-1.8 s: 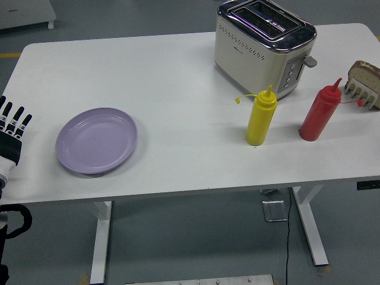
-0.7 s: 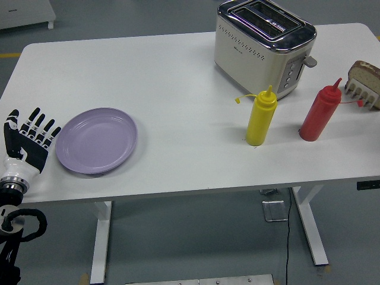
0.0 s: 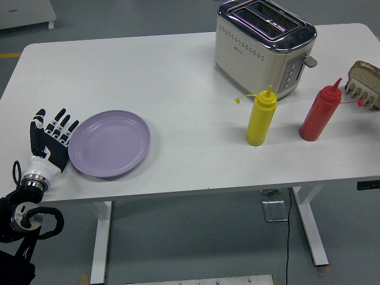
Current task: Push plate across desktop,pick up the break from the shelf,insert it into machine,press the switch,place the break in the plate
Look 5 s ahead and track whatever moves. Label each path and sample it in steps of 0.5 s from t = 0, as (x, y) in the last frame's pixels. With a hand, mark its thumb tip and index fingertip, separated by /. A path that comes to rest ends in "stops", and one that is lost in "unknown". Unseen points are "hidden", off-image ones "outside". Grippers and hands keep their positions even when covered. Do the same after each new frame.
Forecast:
purple plate: (109, 144) (128, 145) (152, 148) (168, 150) (180, 151) stops
slice of bread: (366, 84) (366, 84) (366, 84) (366, 80) (366, 72) (367, 44) (353, 10) (312, 0) (285, 0) (275, 1) (270, 4)
left robot hand: (43, 110)/(64, 109) (66, 107)/(88, 107) (94, 103)/(115, 105) (106, 98)/(128, 99) (103, 90)/(125, 91) (37, 78)/(63, 74) (3, 85)/(15, 78) (0, 87)/(2, 80) (0, 86)/(4, 80) (0, 87)/(7, 82) (0, 88)/(9, 83)
right robot hand: outside (366, 76)/(379, 55) (357, 77)/(370, 54) (363, 71)/(373, 53) (369, 61)/(376, 47) (376, 39)/(379, 27) outside outside outside (279, 0)/(285, 0) (272, 0)/(278, 0)

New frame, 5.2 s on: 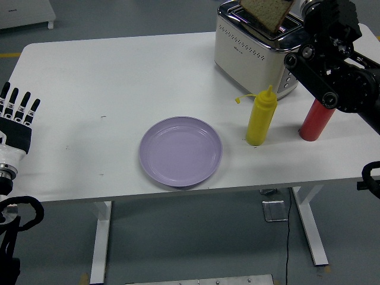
slice of bread: (268, 6) (267, 16) (263, 23) (262, 23) (262, 23) (262, 23) (262, 23) (262, 24) (261, 31) (261, 36) (262, 28)
grey toaster lever: hidden hidden hidden (310, 62) (310, 62) (310, 62) (310, 62) (309, 64) (306, 71) (304, 76) (308, 67)
right robot hand: (271, 0)/(277, 0) (264, 4)/(270, 0) (255, 1)/(264, 0) (309, 0)/(312, 0) (327, 1)/(327, 0) (319, 37)/(315, 31) (309, 59)/(305, 58) (309, 65)/(305, 61) (305, 71)/(302, 68) (302, 76)/(299, 72) (306, 65)/(304, 60)

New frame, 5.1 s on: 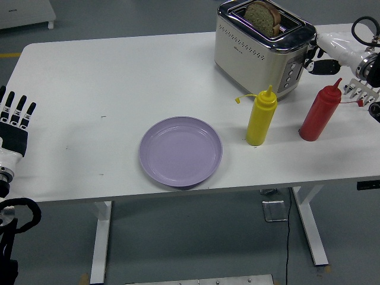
slice of bread: (262, 26) (262, 26) (262, 26) (262, 26) (262, 26) (262, 26) (261, 26) (262, 25) (261, 18) (261, 6) (262, 0)
left robot hand: (0, 93)/(4, 87) (0, 92)/(3, 87) (0, 95)/(5, 89) (0, 95)/(7, 90) (0, 95)/(8, 90) (0, 95)/(9, 90) (0, 91)/(10, 86) (0, 88)/(12, 83) (0, 90)/(13, 85) (0, 95)/(15, 91) (0, 97)/(15, 93)
right robot hand: (306, 62)/(305, 58) (323, 33)/(321, 29) (321, 1)/(319, 0) (283, 2)/(284, 0) (258, 9)/(267, 0) (255, 16)/(266, 2) (251, 21)/(265, 6) (254, 23)/(267, 8) (260, 16)/(268, 6) (259, 5)/(268, 0) outside

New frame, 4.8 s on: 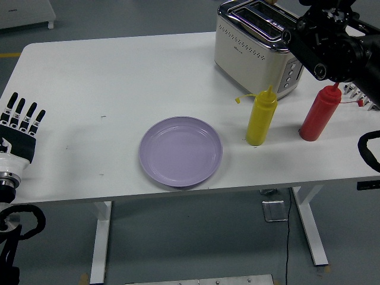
slice of bread: (262, 0) hidden hidden hidden (239, 0) (224, 27) (206, 63) (180, 96) (172, 118) (173, 129) (179, 135)
left robot hand: (0, 97)/(16, 93) (0, 97)/(12, 92) (0, 97)/(10, 91) (0, 96)/(9, 90) (0, 95)/(8, 90) (0, 94)/(6, 89) (0, 94)/(5, 89) (0, 94)/(6, 89) (0, 96)/(9, 91) (0, 98)/(11, 93) (0, 98)/(11, 93)
right robot hand: outside outside outside outside outside (231, 5)/(233, 0) (209, 42)/(211, 28) (178, 78)/(178, 58) (166, 102)/(163, 83) (166, 114)/(162, 97) (172, 121)/(167, 103)

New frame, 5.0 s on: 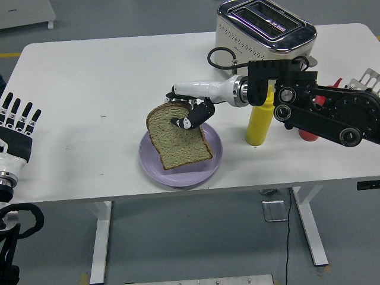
purple plate: (180, 151) (180, 151) (180, 151) (180, 151) (182, 170) stops
slice of bread: (179, 135) (182, 133) (182, 130) (181, 127) (184, 141) (185, 146) stops
left robot hand: (0, 98)/(11, 93) (0, 97)/(10, 92) (0, 97)/(10, 92) (0, 96)/(9, 91) (0, 96)/(7, 91) (0, 96)/(6, 91) (0, 97)/(5, 91) stops
right robot hand: (172, 121)/(167, 103) (175, 119)/(172, 102) (176, 117)/(174, 100) (176, 108)/(174, 97) (176, 107)/(174, 99) (173, 97)/(170, 90) outside outside outside (379, 22)/(371, 0) (379, 25)/(361, 0)

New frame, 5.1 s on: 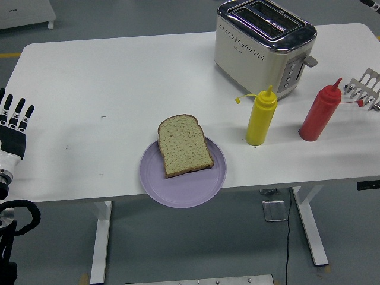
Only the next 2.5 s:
right robot hand: (379, 25)/(360, 0) (379, 27)/(358, 1) (379, 27)/(360, 2) (379, 35)/(362, 11) (379, 40)/(359, 16) (379, 41)/(359, 17)

